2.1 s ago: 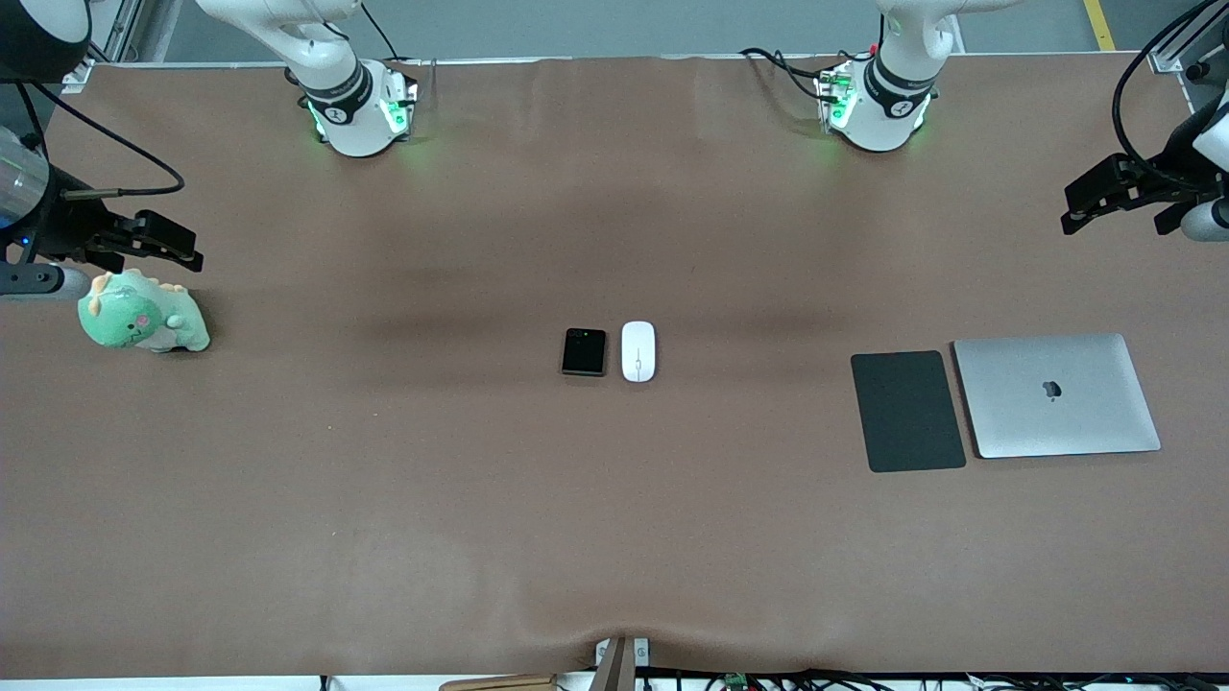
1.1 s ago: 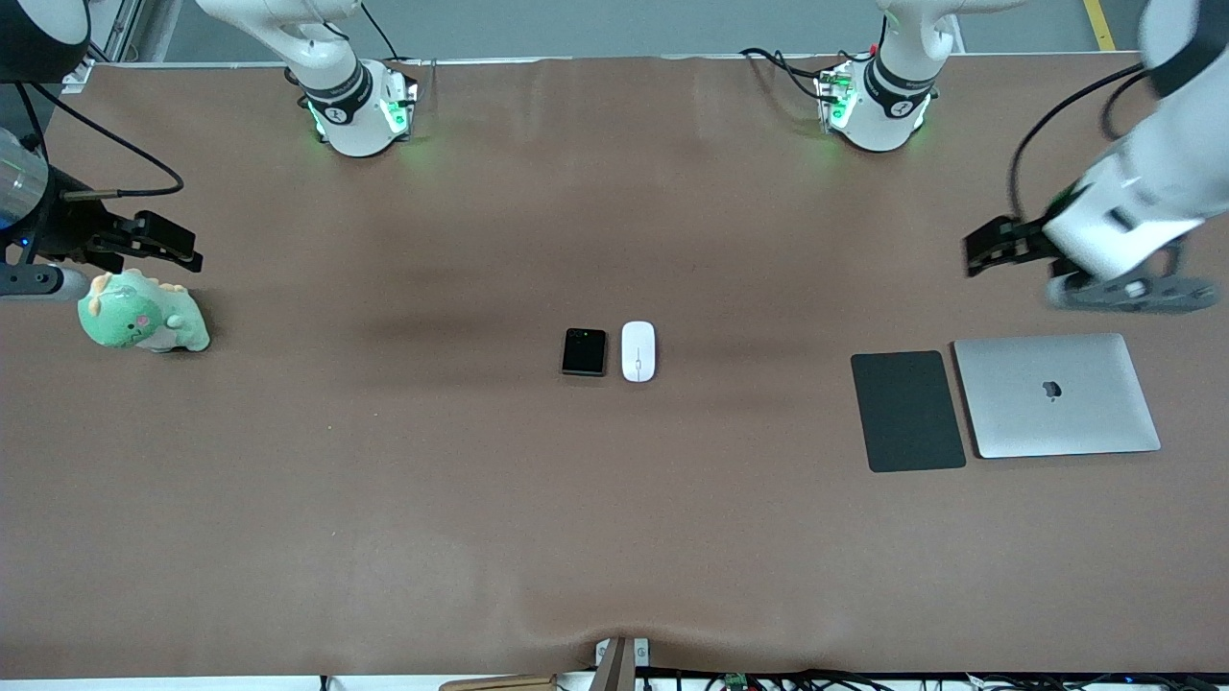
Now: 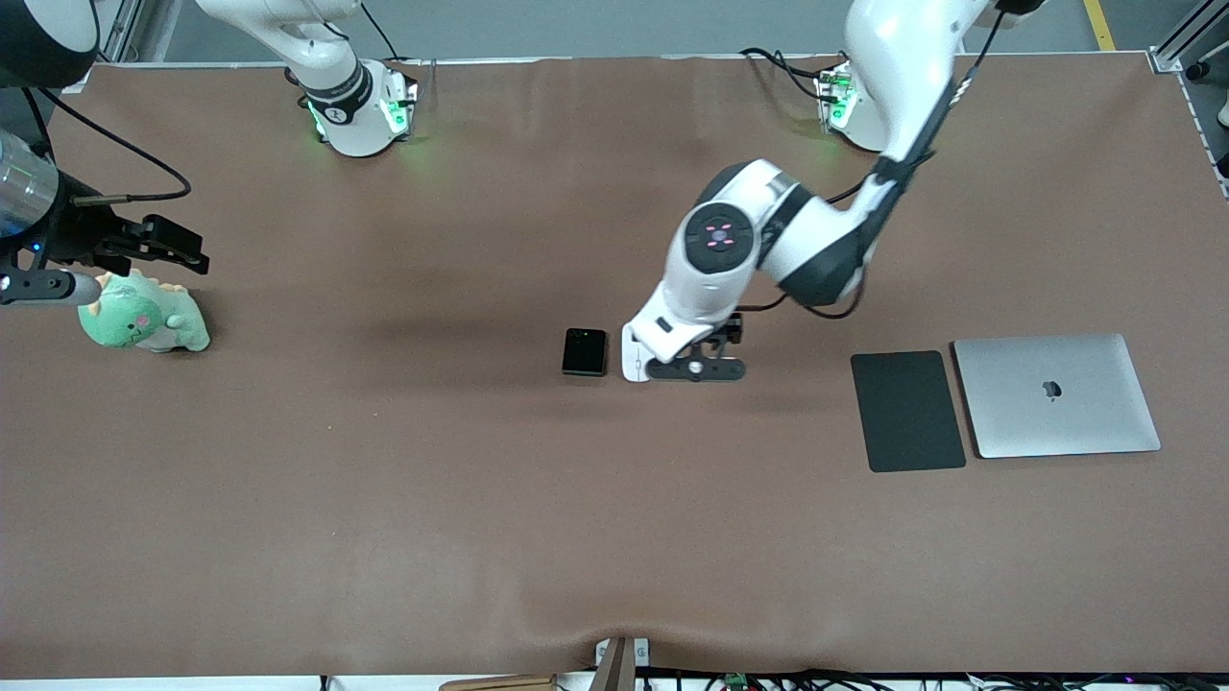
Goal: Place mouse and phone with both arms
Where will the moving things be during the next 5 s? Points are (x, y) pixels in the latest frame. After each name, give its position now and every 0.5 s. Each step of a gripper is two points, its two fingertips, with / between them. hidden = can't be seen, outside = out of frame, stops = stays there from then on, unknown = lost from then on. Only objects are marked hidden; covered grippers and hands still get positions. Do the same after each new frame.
white computer mouse: (638, 351) hidden hidden (638, 351) hidden hidden hidden (852, 407) (886, 408) (899, 408) (906, 409)
small black phone: (584, 351) (584, 351) (584, 351) (584, 351) (584, 351) (584, 351) (584, 351) (584, 351) (584, 351) (584, 351) (519, 362)
robot's left gripper: (652, 343)/(710, 344) (616, 347)/(665, 346) (614, 341)/(658, 340) (616, 345)/(655, 344) (619, 349)/(650, 348) (639, 372)/(672, 370) (728, 401)/(765, 399) (834, 408)/(869, 405) (885, 408)/(920, 406) stops
robot's right gripper: (133, 269)/(204, 267) (190, 272)/(260, 274) (286, 292)/(354, 296) (353, 339)/(415, 340) (407, 359)/(465, 356) (448, 377)/(502, 372) (494, 377)/(545, 373) (550, 357)/(600, 358) (555, 361)/(603, 364) (559, 363)/(603, 366) (549, 374)/(589, 381)

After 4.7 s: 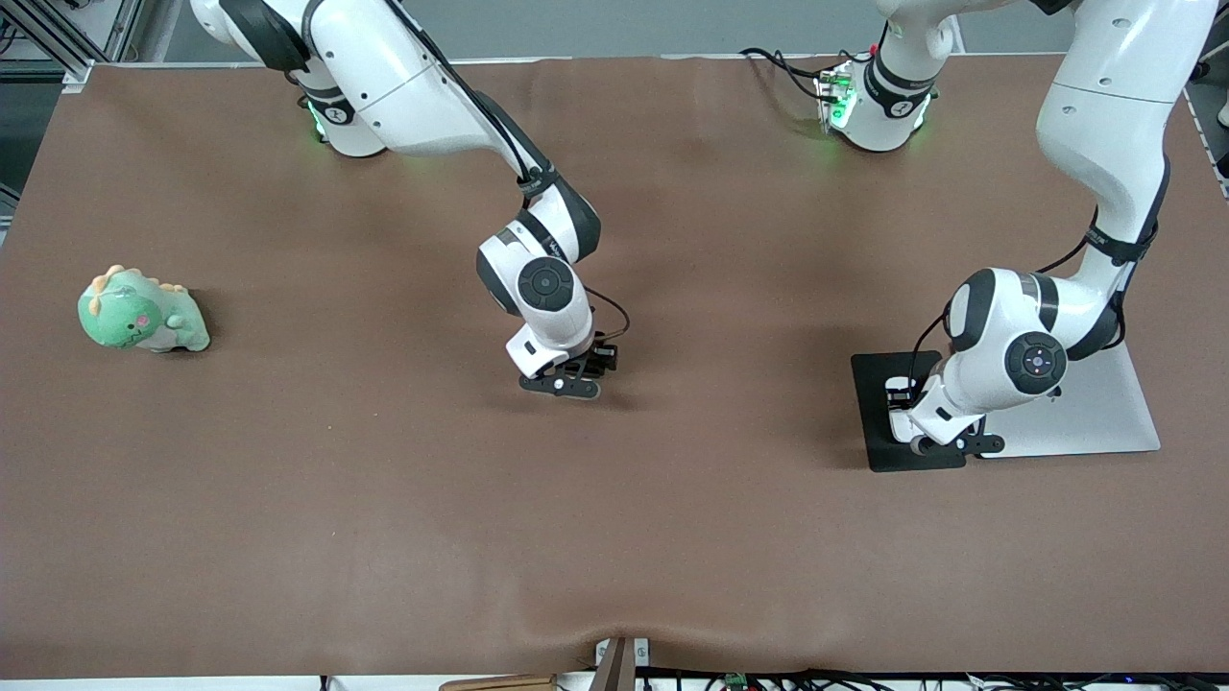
small black phone: (584, 351) (481, 368) (378, 385) (280, 379) (245, 366) (228, 365) stops
robot's left gripper: (888, 406)/(921, 405) (889, 408)/(921, 408) (893, 409)/(926, 408) (895, 418)/(947, 416) (982, 376)/(1053, 371) (1038, 299)/(1122, 291) (1042, 243)/(1132, 237) (1051, 228)/(1140, 221) (1031, 213)/(1115, 210) stops
robot's right gripper: (561, 364)/(600, 368) (517, 382)/(558, 392) (356, 401)/(397, 408) (251, 394)/(288, 394) (221, 379)/(259, 379) (209, 377)/(248, 377) (185, 390)/(235, 387) (170, 377)/(231, 376) (121, 328)/(189, 331) (94, 259)/(164, 265) (97, 246)/(166, 254)

